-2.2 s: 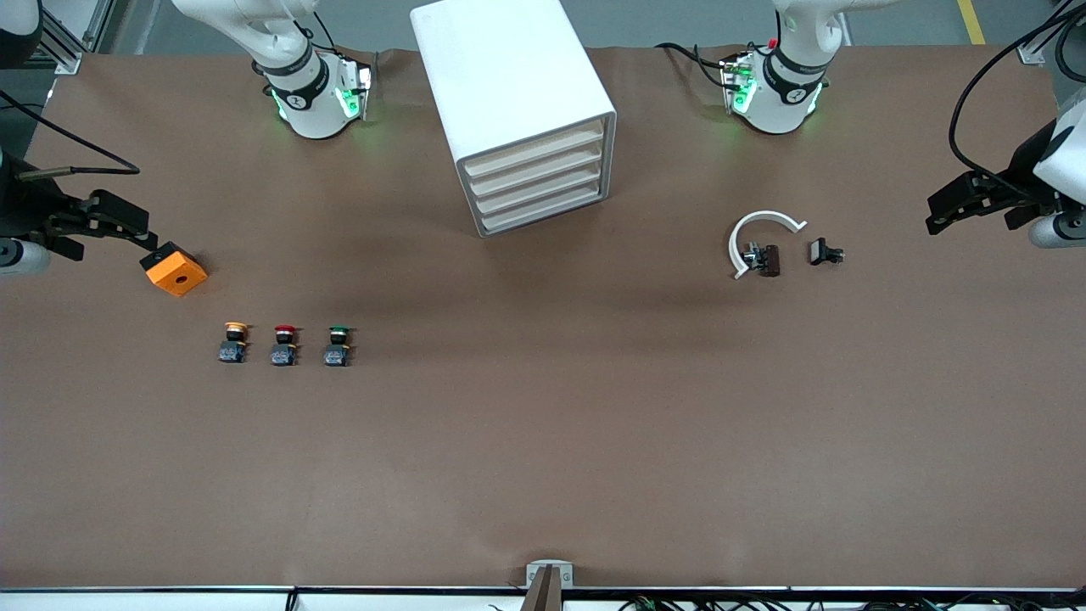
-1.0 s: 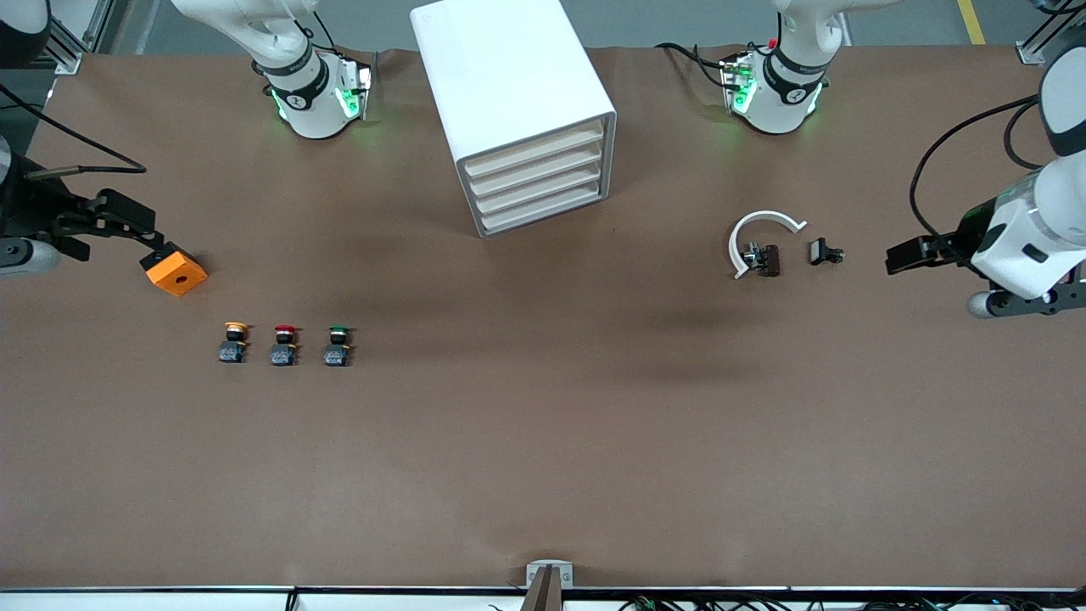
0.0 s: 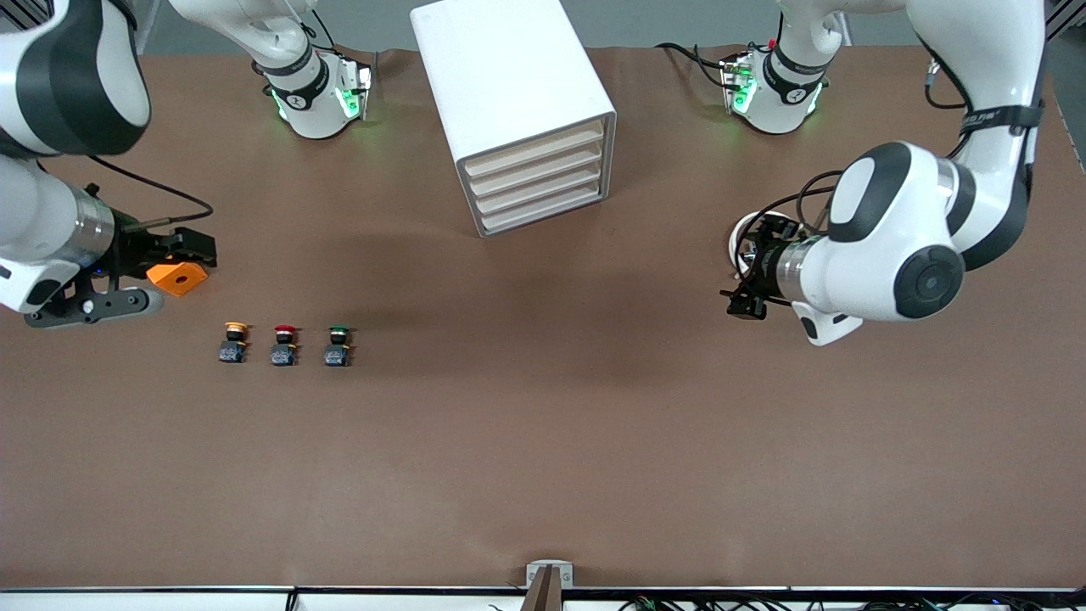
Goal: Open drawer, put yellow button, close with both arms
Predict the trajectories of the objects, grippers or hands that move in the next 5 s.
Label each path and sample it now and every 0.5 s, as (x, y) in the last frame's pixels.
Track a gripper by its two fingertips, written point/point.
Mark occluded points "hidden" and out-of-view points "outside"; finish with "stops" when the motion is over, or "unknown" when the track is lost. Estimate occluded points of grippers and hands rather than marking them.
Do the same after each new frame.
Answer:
yellow push button: (234, 343) (234, 343) (234, 343) (234, 343) (234, 343) (234, 348) (230, 343) (234, 307) (281, 261) (379, 196) (448, 183)
white drawer: (521, 102) (521, 102) (521, 102) (521, 102) (521, 102) (521, 102) (521, 102) (521, 102) (521, 102) (537, 143) (546, 168)
robot's left gripper: (725, 291)/(744, 239) (690, 283)/(698, 231) (623, 254)/(621, 208) (590, 236)/(582, 196) (563, 211)/(557, 177) (549, 182)/(545, 159) (544, 168)/(540, 146) (535, 154)/(533, 138) (534, 149)/(533, 143) (558, 192)/(556, 186) (568, 221)/(567, 215)
robot's right gripper: (144, 273)/(209, 262) (128, 317)/(189, 312) (161, 339)/(214, 335) (187, 347)/(234, 345) (210, 344)/(246, 342) (222, 346)/(242, 345) (215, 350)/(237, 348) (217, 307)/(241, 305) (261, 256)/(287, 257) (364, 196)/(389, 203) (443, 168)/(465, 181)

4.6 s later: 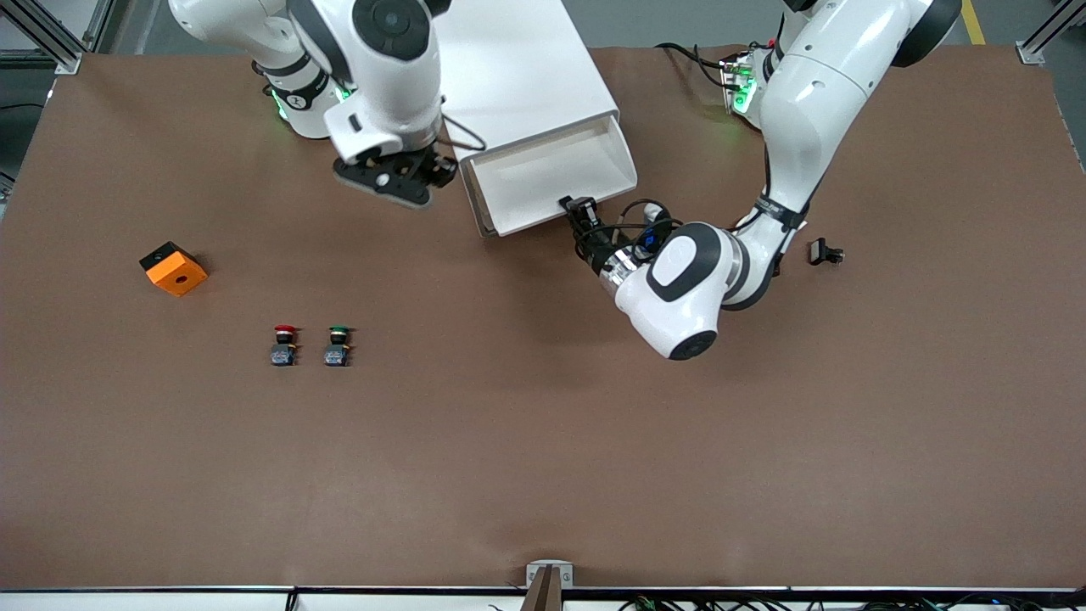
yellow push button: (412, 175) (462, 187) (512, 198) (541, 199) (557, 199) (560, 201) (562, 202) (562, 202) (562, 202) (562, 202) (552, 186)
white drawer: (543, 160) (547, 171) (551, 183) (551, 185) (551, 185) (551, 185) (551, 185) (551, 185) (551, 185) (551, 185) (544, 168)
robot's left gripper: (562, 204)/(561, 198) (570, 225)/(569, 219) (583, 254)/(581, 227) (631, 302)/(630, 256) (685, 330)/(690, 282) (712, 343)/(727, 294) (714, 339)/(749, 301) (708, 320)/(755, 300) (621, 306)/(669, 294) (574, 276)/(619, 259) (549, 241)/(594, 224)
robot's right gripper: (397, 178)/(421, 186) (458, 173)/(478, 188) (507, 193)/(523, 211) (546, 189)/(561, 206) (552, 190)/(567, 207) (550, 185)/(573, 210) (538, 166)/(572, 205) (443, 140)/(495, 172) (287, 146)/(350, 158) (169, 203)/(227, 198) (104, 248)/(167, 241)

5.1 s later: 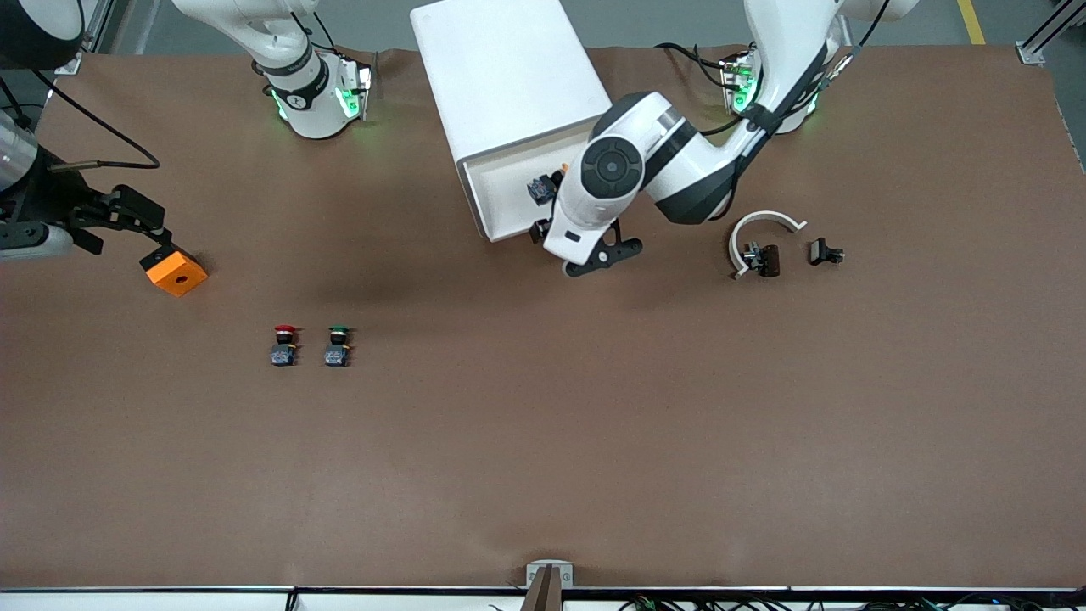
white drawer: (543, 165) (533, 136) (523, 107) stops
robot's left gripper: (545, 235)/(590, 218) (528, 206)/(573, 191) (513, 179)/(557, 164) (513, 188)/(556, 171) (603, 285)/(646, 261) (690, 335)/(737, 315) (774, 342)/(824, 318) (887, 320)/(947, 304) (939, 281)/(1008, 271) (950, 232)/(1025, 225) (934, 199)/(1009, 193)
robot's right gripper: (100, 249)/(164, 241) (72, 223)/(140, 220) (68, 211)/(138, 209) (52, 206)/(124, 203) stops

